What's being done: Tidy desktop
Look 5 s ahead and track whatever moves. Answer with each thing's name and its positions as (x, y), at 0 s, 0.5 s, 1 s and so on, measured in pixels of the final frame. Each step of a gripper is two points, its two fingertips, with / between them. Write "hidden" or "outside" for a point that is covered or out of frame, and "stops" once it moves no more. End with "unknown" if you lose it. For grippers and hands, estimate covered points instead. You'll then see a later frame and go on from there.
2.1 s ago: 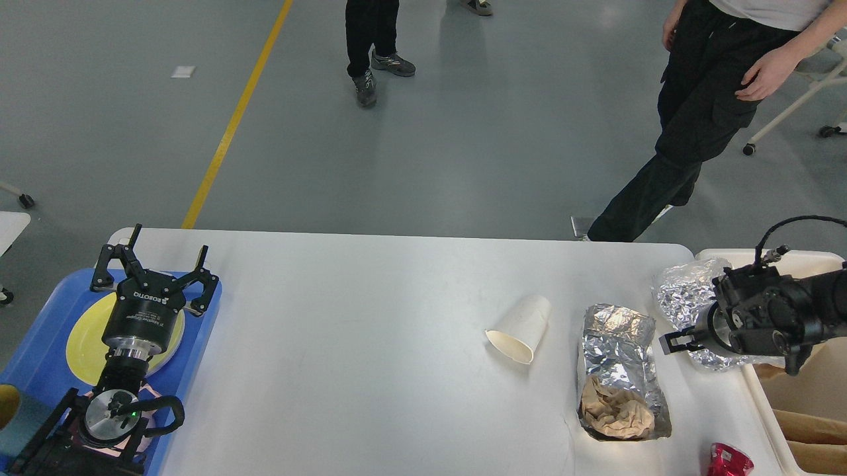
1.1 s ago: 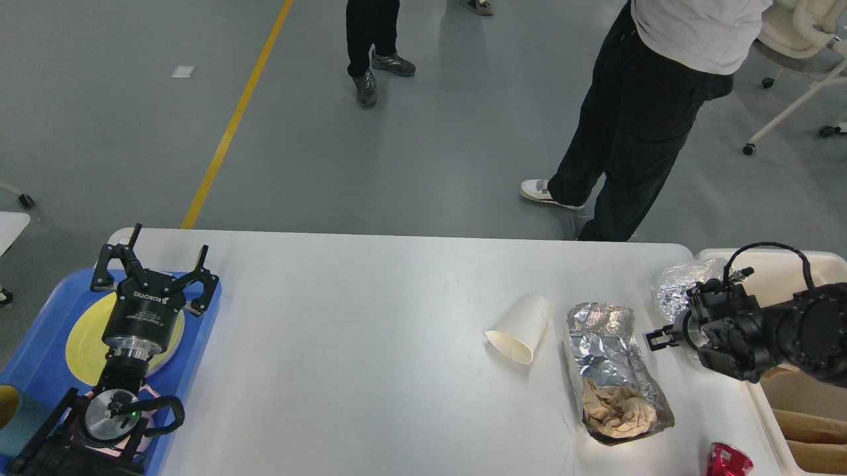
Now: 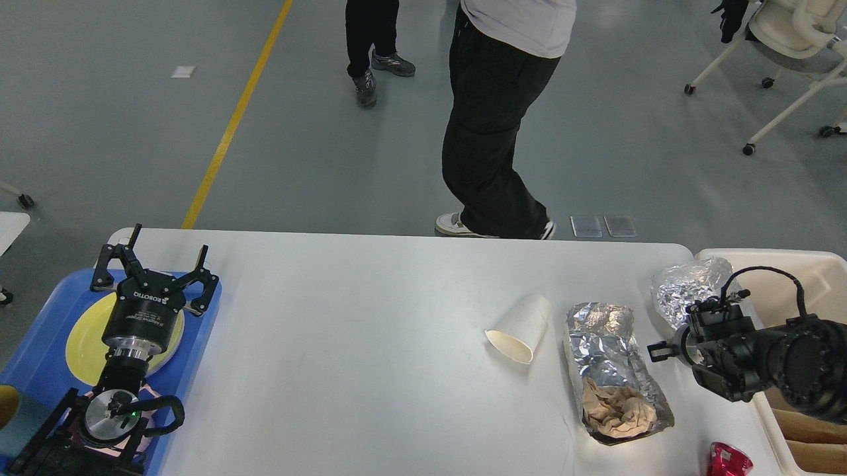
crumpled foil sheet: (696, 308) (699, 312) (754, 298) (798, 278) (828, 298) (840, 353) (826, 371) (814, 376) (793, 404) stops
robot's right gripper: (679, 342)/(679, 342) (675, 343)/(675, 343) (710, 308)/(710, 308) (757, 289)/(757, 289) (833, 296)/(833, 296) (821, 361)/(821, 361) (800, 399)/(800, 399) (760, 384)/(817, 410) (780, 354)/(840, 382) (735, 303)/(800, 325) (681, 274)/(758, 277)

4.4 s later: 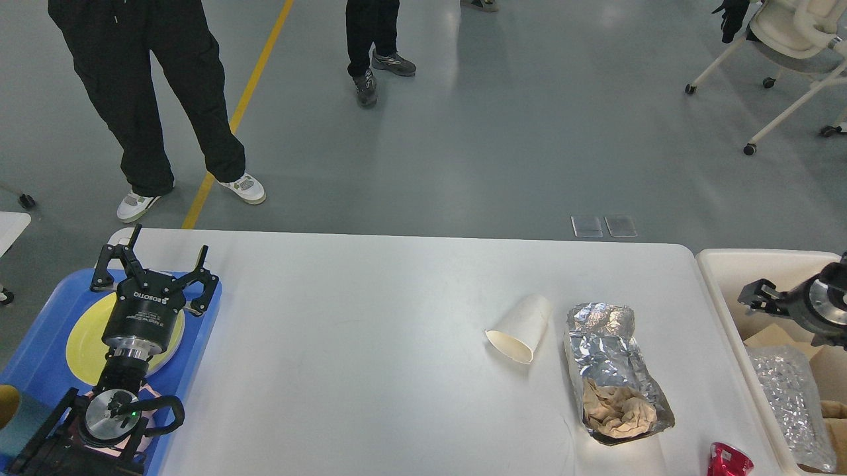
crumpled brown paper: (618, 410) (618, 410) (618, 410) (618, 410) (618, 410) (618, 410) (615, 413) (607, 416) (609, 387) (673, 279) (786, 287)
robot's right gripper: (748, 309)/(809, 335) (677, 269)/(750, 275) (720, 289)/(816, 294) (678, 250)/(766, 263) (612, 355)/(680, 370) (607, 388)/(666, 407) (601, 407)/(645, 423) (622, 421)/(622, 421) (621, 396)/(621, 396) (684, 287)/(684, 287) (806, 292)/(806, 292)

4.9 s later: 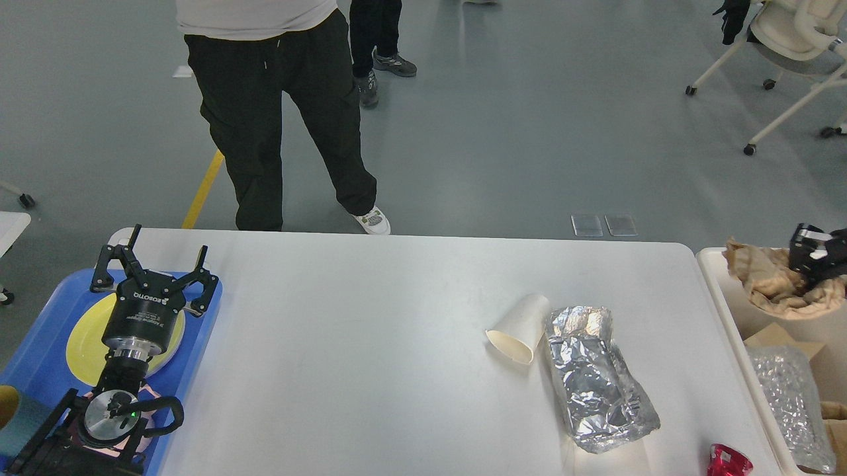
crumpled foil sheet: (791, 406) (791, 406) (791, 406) (791, 406) (797, 441) stops
crumpled brown paper: (785, 282) (799, 330) (811, 376) (810, 379) hidden hidden hidden hidden hidden hidden hidden
robot's right gripper: (780, 286)/(780, 286) outside (836, 394)/(836, 394) (809, 379)/outside (817, 376)/outside (731, 278)/(796, 297) (659, 275)/(739, 281) (662, 264)/(743, 276) (579, 301)/(648, 310) (547, 368)/(601, 374) (539, 379)/(585, 381)

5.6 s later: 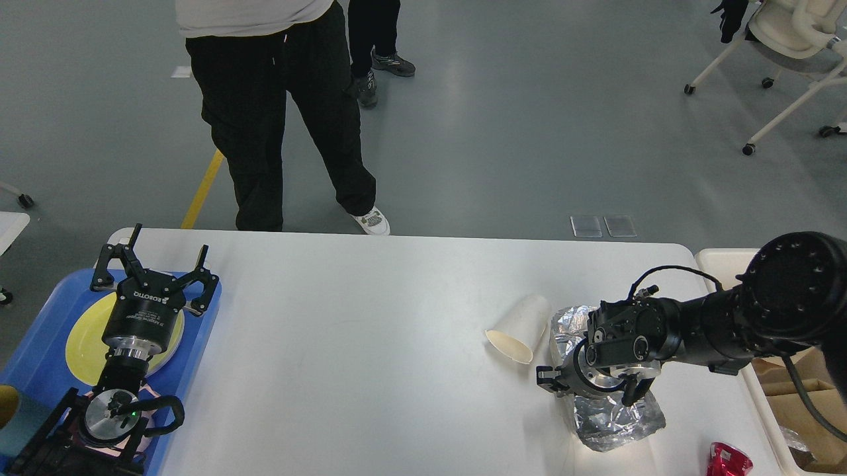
long foil tray: (603, 378) (614, 382) (630, 366) (742, 331) (832, 349) (831, 409) (821, 412) (822, 388) (812, 406) stops
robot's right gripper: (562, 393)/(562, 393) (560, 385)/(560, 385) (577, 362)/(577, 362) (663, 312)/(663, 312) (805, 311)/(805, 311) (838, 368)/(838, 368) (818, 379)/(818, 379) (767, 358)/(824, 389) (772, 350)/(830, 381) (747, 297)/(809, 324) (663, 252)/(741, 255)

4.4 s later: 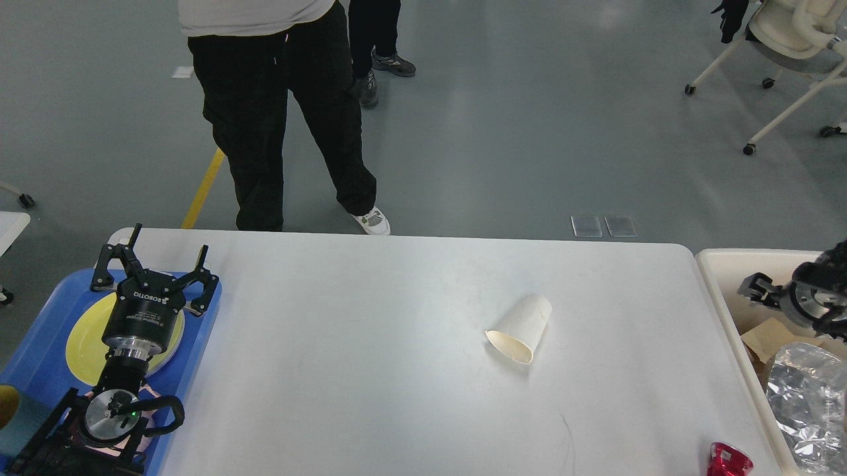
crushed red can: (727, 465) (727, 465) (727, 465) (727, 465) (727, 465) (727, 465) hidden hidden hidden (701, 442) (735, 350)
robot's right gripper: (758, 305)/(819, 334) (667, 253)/(743, 258) (691, 284)/(784, 288) (698, 279)/(790, 290) (659, 324)/(738, 345) (681, 442)/outside outside outside outside (696, 441)/(696, 441) (729, 338)/(729, 338)

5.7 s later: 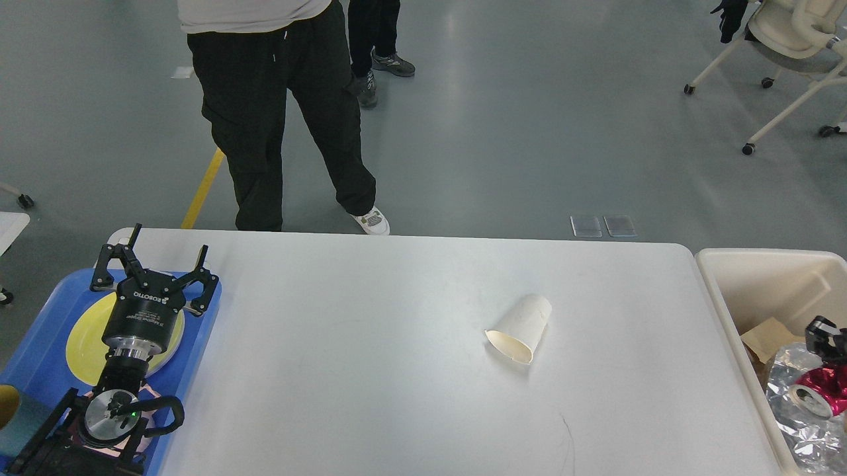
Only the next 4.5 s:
crushed red can: (826, 389) (829, 390) (814, 392) (801, 407) (786, 411) stops
robot's right gripper: (830, 372)/(830, 372) outside (828, 398)/(828, 398) (804, 375)/outside (802, 312)/outside (718, 256)/(787, 276) (665, 267)/(747, 279) (654, 249)/(739, 260) (596, 256)/(664, 271) (530, 284)/(578, 308)

